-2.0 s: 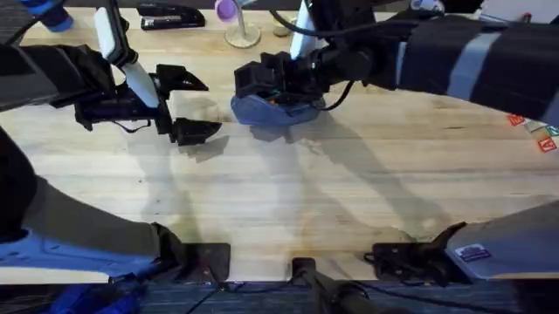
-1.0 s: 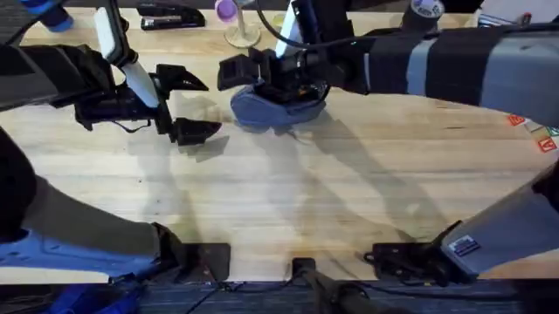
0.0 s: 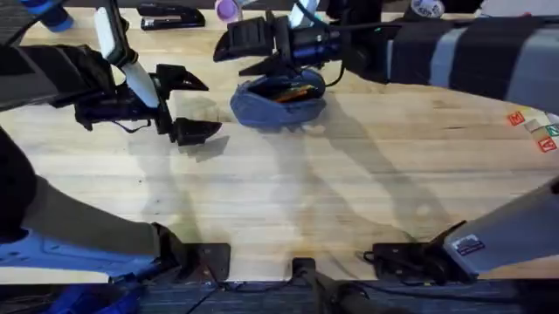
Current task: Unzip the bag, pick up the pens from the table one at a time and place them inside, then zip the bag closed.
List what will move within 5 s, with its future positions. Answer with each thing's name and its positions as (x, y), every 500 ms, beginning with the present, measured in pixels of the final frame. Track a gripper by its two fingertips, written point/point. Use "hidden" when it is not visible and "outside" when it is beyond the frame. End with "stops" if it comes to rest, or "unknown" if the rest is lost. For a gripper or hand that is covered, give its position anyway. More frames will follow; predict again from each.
robot's right gripper: (216, 52)/(240, 68) (229, 72)/(262, 68) (219, 88)/(239, 41) (228, 111)/(243, 71) (222, 112)/(240, 79) (226, 105)/(237, 86) (236, 91)/(236, 91) (234, 88)/(234, 88) (230, 71)/(230, 71) (231, 70)/(231, 70) (224, 91)/(252, 58)

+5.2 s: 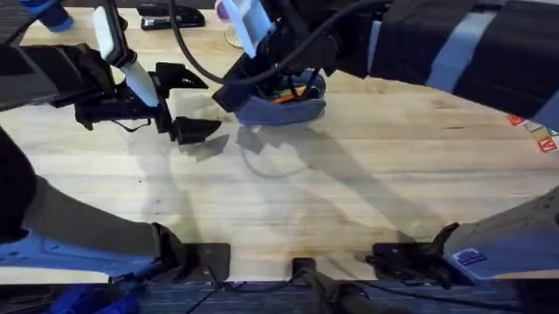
robot's left gripper: (208, 87)/(221, 119) (208, 87)/(221, 119) (208, 87)/(221, 119) (208, 87)/(221, 119) (208, 87)/(221, 119) (208, 87)/(221, 119) (208, 87)/(221, 119) (208, 87)/(221, 119) (224, 84)/(235, 116) (235, 77)/(246, 109) (236, 77)/(248, 108)
robot's right gripper: (224, 91)/(253, 59) (216, 81)/(247, 50) (212, 88)/(241, 59) (222, 98)/(241, 80) (233, 88)/(233, 87) (232, 80)/(232, 80) (233, 74)/(233, 74) stops

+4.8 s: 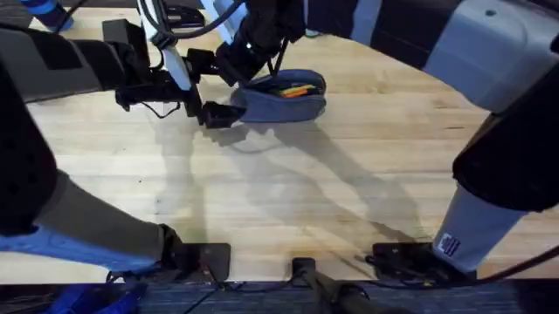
robot's left gripper: (235, 75)/(247, 107) (239, 77)/(248, 102) (247, 90)/(247, 91) (248, 91)/(248, 91) (249, 91)/(249, 91) (248, 91)/(249, 92) (248, 91)/(248, 92) (244, 77)/(253, 105) (238, 78)/(249, 108) (217, 84)/(230, 109) (214, 85)/(228, 109)
robot's right gripper: (232, 74)/(232, 74) (231, 72)/(231, 72) (233, 73)/(233, 73) (249, 72)/(249, 72) (257, 70)/(257, 70) (293, 39)/(293, 39) (294, 34)/(300, 29) (275, 34)/(311, 5) (267, 48)/(300, 22) (235, 74)/(270, 49) (225, 76)/(264, 62)

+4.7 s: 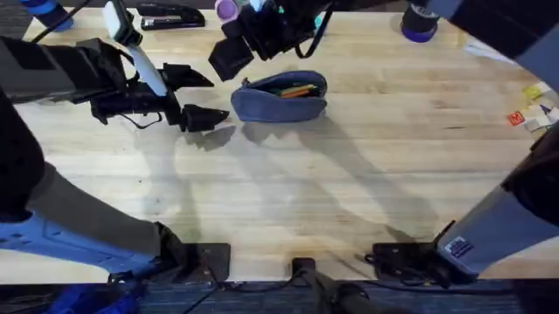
robot's left gripper: (214, 85)/(228, 109) (214, 85)/(228, 109) (214, 87)/(228, 110) (214, 87)/(228, 111) (214, 87)/(228, 110) (233, 78)/(245, 107) (243, 82)/(249, 102) (248, 92)/(248, 92) stops
robot's right gripper: (229, 71)/(267, 52) (223, 77)/(260, 64) (230, 87)/(251, 80) (237, 84)/(241, 83) (241, 86)/(242, 86) (242, 78)/(242, 78) (242, 78)/(242, 78) (248, 81)/(248, 81) (278, 76)/(278, 76) (317, 68)/(318, 68) (367, 72)/(367, 72)

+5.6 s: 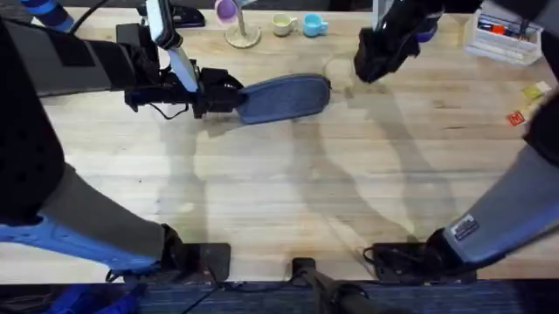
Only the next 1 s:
robot's left gripper: (248, 93)/(248, 93) (242, 78)/(251, 107) (238, 76)/(249, 107)
robot's right gripper: (366, 77)/(367, 77) (341, 59)/(385, 46) (344, 65)/(387, 51)

